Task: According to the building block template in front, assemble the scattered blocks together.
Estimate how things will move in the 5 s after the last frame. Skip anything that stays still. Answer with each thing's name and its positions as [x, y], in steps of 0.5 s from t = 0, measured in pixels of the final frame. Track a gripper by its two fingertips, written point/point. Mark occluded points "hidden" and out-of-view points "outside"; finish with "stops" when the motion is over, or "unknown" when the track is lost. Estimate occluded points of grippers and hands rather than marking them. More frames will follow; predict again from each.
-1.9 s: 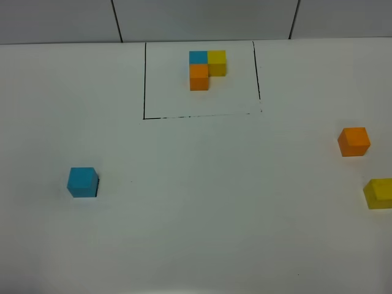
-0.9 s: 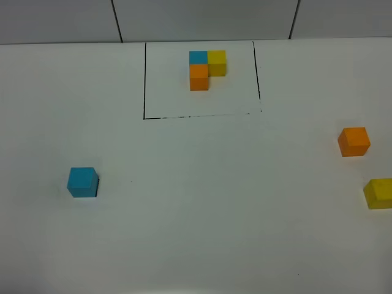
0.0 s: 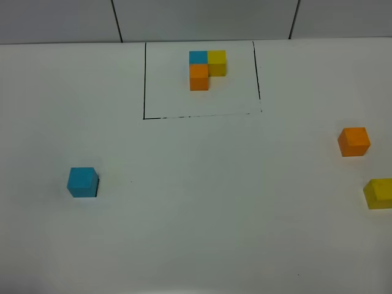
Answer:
blue cube: [83, 182] [83, 182] [83, 182] [83, 182] [83, 182] [83, 182] [83, 182] [88, 175] [96, 163] [104, 151] [135, 143]
left gripper: outside outside [26, 174]/[0, 176] [54, 175]/[14, 177] [82, 176]/[29, 177] [96, 179]/[41, 180] [100, 184]/[53, 184] [105, 179]/[65, 176] [111, 167]/[79, 160] [116, 156]/[92, 144] [144, 151]/[127, 135]

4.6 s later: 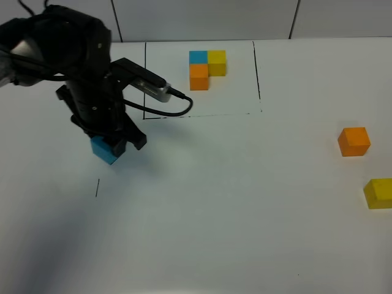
blue cube: [106, 149] [143, 142] [179, 135] [206, 128] [207, 132] [207, 136] [207, 138] hidden [207, 138] stops
left gripper: [118, 154]/[94, 140] [150, 151]/[136, 134] [183, 148]/[177, 127] [205, 144]/[206, 120] [205, 147]/[206, 124] [205, 151]/[206, 128] [205, 155]/[207, 129] [208, 155]/[207, 122] [202, 123]/[199, 91] [150, 63]/[126, 39] [95, 29]/[42, 10]

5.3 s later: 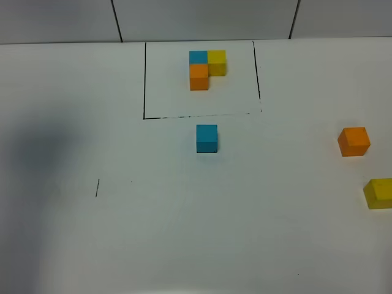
right gripper: outside outside outside outside outside outside outside outside [369, 134]/[391, 130] [345, 135]/[391, 130] [335, 147]/[387, 141]

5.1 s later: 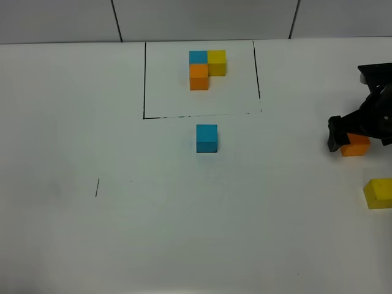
orange cube: [354, 142] [355, 141] [357, 140] [355, 132] [304, 147] [242, 160] [213, 166] [206, 167] [206, 164] [206, 162] [206, 160]
right gripper: [333, 150]/[386, 144] [339, 149]/[380, 143] [344, 148]/[375, 143] [343, 139]/[371, 136] [290, 154]/[319, 152] [228, 167]/[256, 166] [199, 173]/[226, 172] [193, 174]/[220, 173] [193, 172]/[219, 171] [193, 169]/[219, 169] [193, 168]/[219, 168]

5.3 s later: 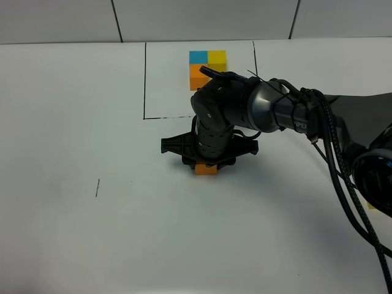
right gripper: [194, 168]/[219, 168] [195, 166]/[220, 166] [195, 165]/[221, 165] [195, 165]/[221, 165] [187, 164]/[229, 162] [182, 148]/[238, 142] [249, 151]/[308, 143] [331, 169]/[386, 163] [359, 184]/[391, 179] [359, 189]/[391, 185] [358, 195]/[391, 191]

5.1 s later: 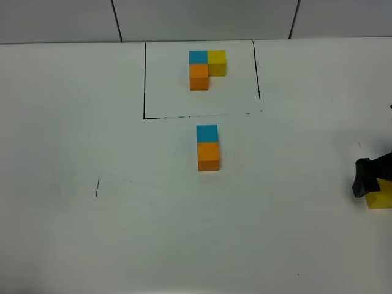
yellow cube: [380, 194] [380, 194] [380, 194] [373, 189] [335, 164] [297, 139] [272, 132] [255, 134] [239, 137] stops
right gripper: [358, 196]/[391, 192] [359, 200]/[391, 195] [362, 200]/[391, 196] [358, 196]/[384, 191] [328, 177]/[341, 163] [297, 158]/[299, 134] [276, 151]/[273, 125] [260, 151]/[257, 126] [245, 151]/[242, 127] [243, 153]/[240, 128] [242, 153]/[239, 129]

